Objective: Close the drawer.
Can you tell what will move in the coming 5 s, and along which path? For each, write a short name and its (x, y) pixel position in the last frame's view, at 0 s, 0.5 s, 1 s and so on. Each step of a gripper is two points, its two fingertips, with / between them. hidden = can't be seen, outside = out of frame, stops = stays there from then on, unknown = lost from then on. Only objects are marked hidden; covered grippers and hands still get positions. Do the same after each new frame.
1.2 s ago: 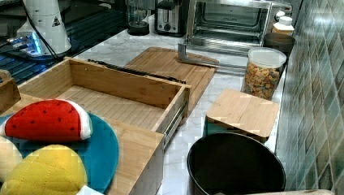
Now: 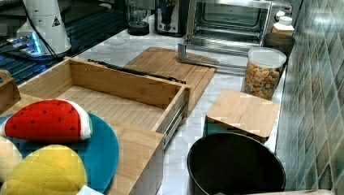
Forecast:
wooden drawer with black handle: (106, 99) (106, 99) (106, 99) (106, 99) (105, 100) (104, 101) (97, 108) (80, 126) (63, 144) stops
black robot gripper: (164, 22)/(167, 23) (162, 35)/(164, 35) (159, 47)/(162, 48) (152, 63)/(155, 63) (144, 69)/(147, 70) (136, 73)/(139, 74) (125, 82)/(128, 82) (109, 98)/(112, 99) (92, 114)/(96, 115) (94, 114)/(98, 115) (95, 115)/(99, 116)

